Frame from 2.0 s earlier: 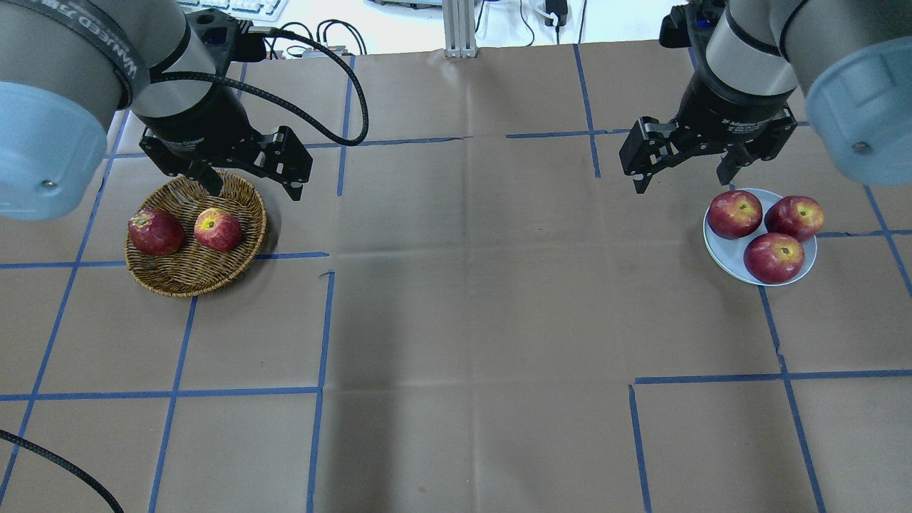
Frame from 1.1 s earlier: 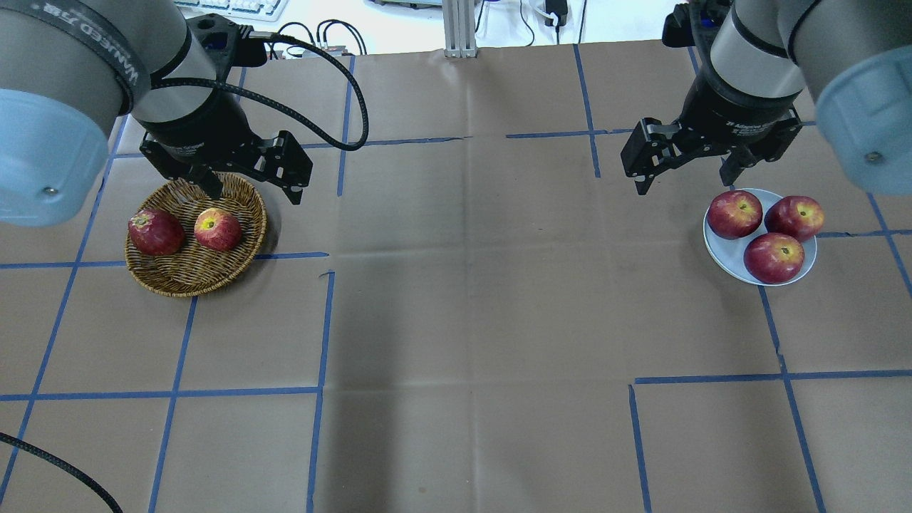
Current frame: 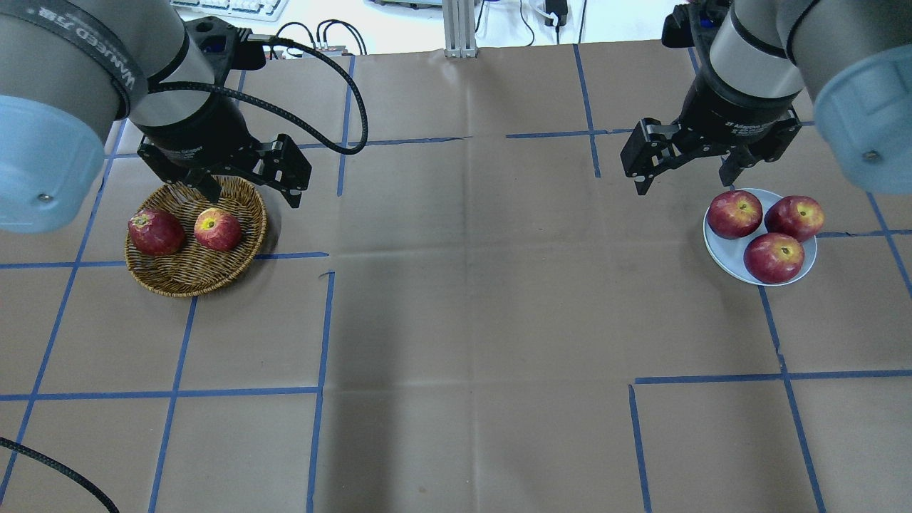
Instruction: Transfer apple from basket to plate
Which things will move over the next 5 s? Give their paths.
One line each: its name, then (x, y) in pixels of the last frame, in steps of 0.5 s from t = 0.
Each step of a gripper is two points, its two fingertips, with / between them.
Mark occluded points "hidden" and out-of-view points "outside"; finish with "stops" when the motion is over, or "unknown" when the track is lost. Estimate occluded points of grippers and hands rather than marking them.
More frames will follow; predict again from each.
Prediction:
red-yellow apple: (217, 229) (217, 229) (217, 229) (217, 229) (217, 229) (217, 229) (217, 226) (218, 220) (232, 215) (369, 212) (449, 231)
robot's left gripper: (222, 197)/(295, 201) (218, 197)/(288, 206) (184, 195)/(242, 210) (180, 199)/(228, 214) (192, 212)/(235, 224) (199, 222)/(241, 233) (206, 225)/(243, 235) (214, 224)/(237, 229) (245, 208)/(272, 209) (357, 212)/(386, 210) (439, 228)/(467, 227)

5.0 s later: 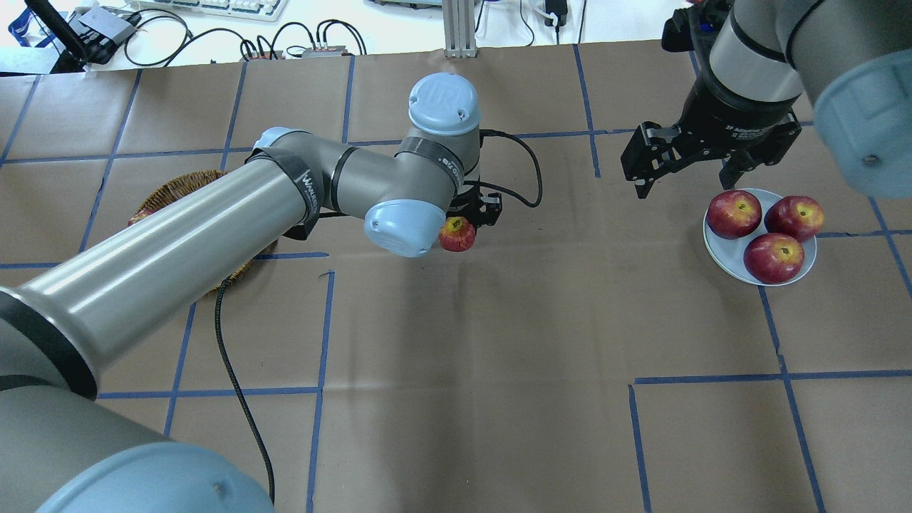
robot's left gripper: (442, 229)/(470, 228) (453, 240)/(480, 239) (455, 244)/(484, 243) (446, 236)/(495, 234) (400, 194)/(459, 193) (268, 165)/(338, 172) (217, 163)/(289, 171) (208, 166)/(280, 173) (207, 167)/(279, 173) (208, 176)/(280, 182) (206, 191)/(277, 197)
robot's right gripper: (643, 190)/(721, 182) (643, 190)/(720, 182) (643, 190)/(720, 182) (643, 190)/(720, 182) (642, 190)/(720, 182) (624, 185)/(702, 184) (531, 194)/(602, 200) (468, 207)/(532, 212) (450, 214)/(507, 218) (450, 220)/(502, 222) (449, 231)/(498, 233)

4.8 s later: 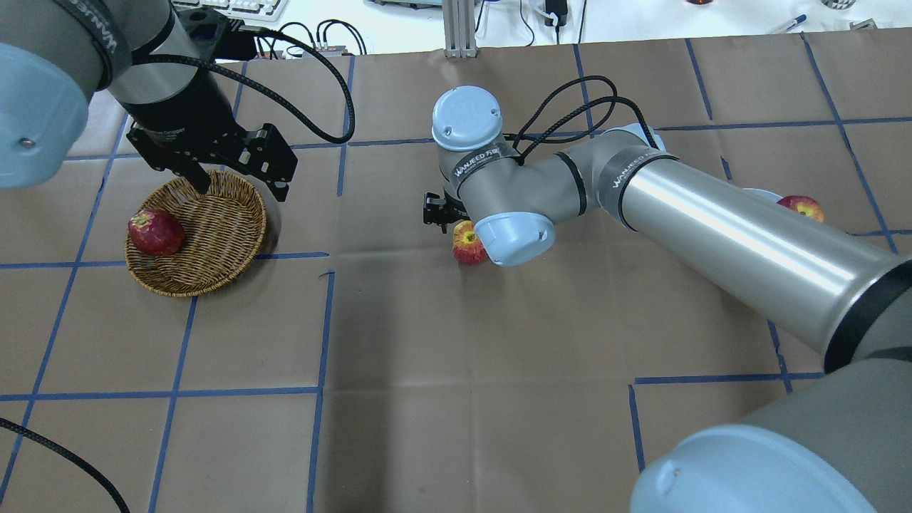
red-yellow apple: (470, 242) (470, 242) (471, 235) (506, 202) (630, 183) (719, 190) (804, 201) (798, 205) (792, 211) (784, 211) (784, 211)
robot's left gripper: (211, 189)/(282, 196) (193, 190)/(265, 194) stops
robot's right gripper: (450, 226)/(500, 228) (450, 237)/(497, 239) (462, 238)/(491, 239) (492, 202)/(523, 202) (640, 184)/(674, 181) (770, 199)/(804, 192) (783, 204)/(813, 197) (777, 208)/(807, 202) (771, 214)/(801, 208) (771, 206)/(825, 194) (776, 182)/(839, 168)

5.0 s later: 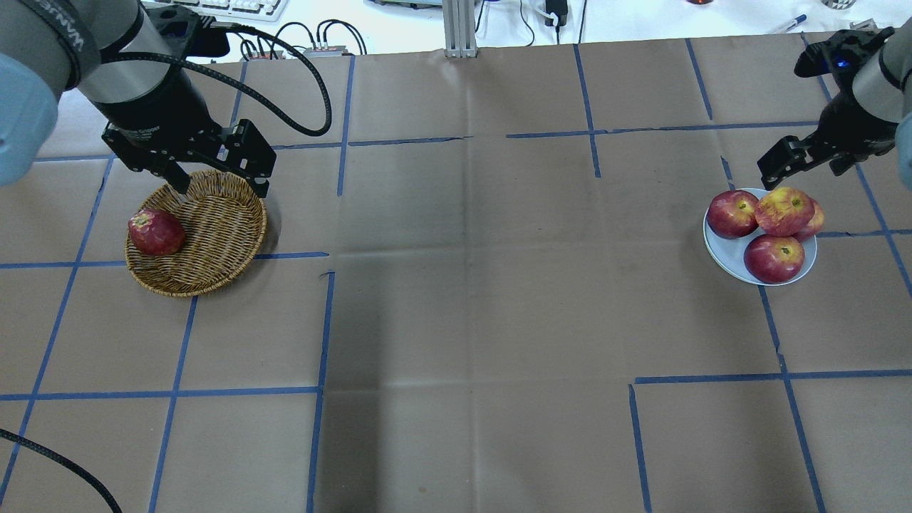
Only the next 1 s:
robot's right gripper: (770, 181)/(835, 168) (680, 175)/(755, 173) (639, 180)/(716, 179)

